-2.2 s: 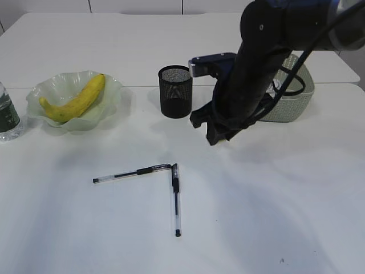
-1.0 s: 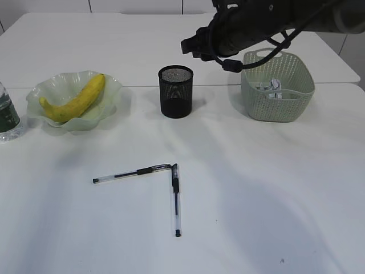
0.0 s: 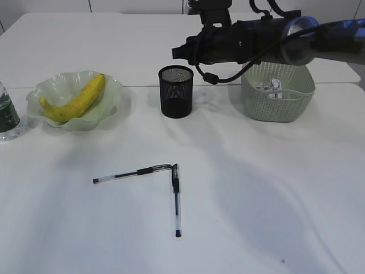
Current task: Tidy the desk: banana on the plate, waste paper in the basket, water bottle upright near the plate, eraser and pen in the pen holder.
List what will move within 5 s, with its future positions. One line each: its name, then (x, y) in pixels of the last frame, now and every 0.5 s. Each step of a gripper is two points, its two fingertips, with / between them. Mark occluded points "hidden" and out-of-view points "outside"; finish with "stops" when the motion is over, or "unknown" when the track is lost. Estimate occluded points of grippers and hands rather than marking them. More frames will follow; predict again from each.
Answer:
robot's right gripper: (187, 53)/(198, 51) (186, 57)/(196, 57) (174, 60)/(185, 59) (174, 60)/(184, 60) (174, 60)/(184, 60) (173, 68)/(184, 68) (172, 67)/(184, 67) (171, 68)/(185, 68) (167, 56)/(181, 56) (174, 8)/(190, 6) outside

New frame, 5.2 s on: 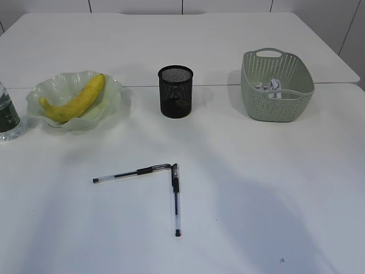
robot's right gripper: outside outside outside outside (269, 73)/(293, 75) (244, 108)/(267, 110) (223, 130)/(244, 132) (175, 135)/(195, 143) (167, 150)/(185, 156) (165, 158)/(182, 164) (164, 154)/(181, 160)

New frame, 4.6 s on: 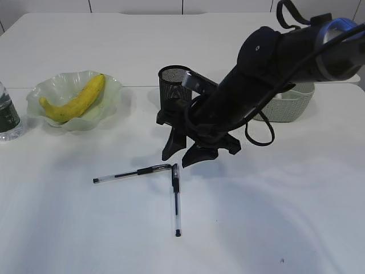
robot's right gripper: (163, 156)/(181, 162) (164, 154)/(181, 159) (173, 156)/(191, 157) (164, 176)/(183, 175) (162, 178)/(180, 175) (168, 177)/(185, 174) stops

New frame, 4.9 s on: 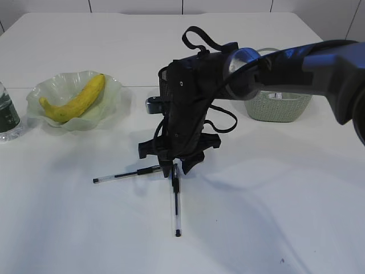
clear pen with black grip: (176, 200) (177, 200) (182, 200) (185, 198) (192, 184) (197, 167) (194, 124) (192, 71) (203, 30) (213, 14) (203, 23)
robot's right gripper: (165, 174)/(182, 171) (170, 178)/(187, 175) (177, 180)/(193, 176) (176, 179)/(183, 178) (180, 170)/(185, 169) (187, 144)/(192, 143) (181, 114)/(186, 113) (187, 37)/(192, 36) outside outside outside

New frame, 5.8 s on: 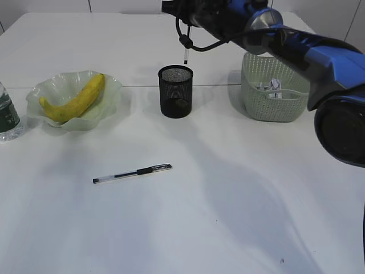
clear pen with black grip: (188, 38) (187, 48) (185, 64) (183, 67) (183, 67) (183, 67) (181, 69) (178, 71) (176, 73) (181, 84) (181, 84)
robot's right gripper: (193, 10)/(197, 11) (192, 21)/(196, 21) (189, 39)/(193, 39) (188, 40)/(192, 40) (187, 40)/(191, 40) (187, 39)/(192, 40) (186, 39)/(192, 39) (188, 40)/(194, 40) (188, 40)/(195, 39) (188, 39)/(196, 39) (196, 19)/(204, 19)

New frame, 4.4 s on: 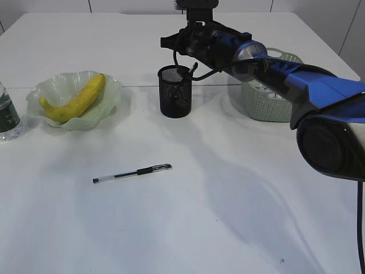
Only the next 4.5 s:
robot's left gripper: outside outside outside outside outside outside outside outside outside/(5, 106) outside/(17, 49)
robot's right gripper: (188, 40)/(195, 40) (193, 24)/(201, 24) outside outside outside outside outside (236, 3)/(236, 3) (233, 24)/(233, 24) (233, 23)/(233, 23)

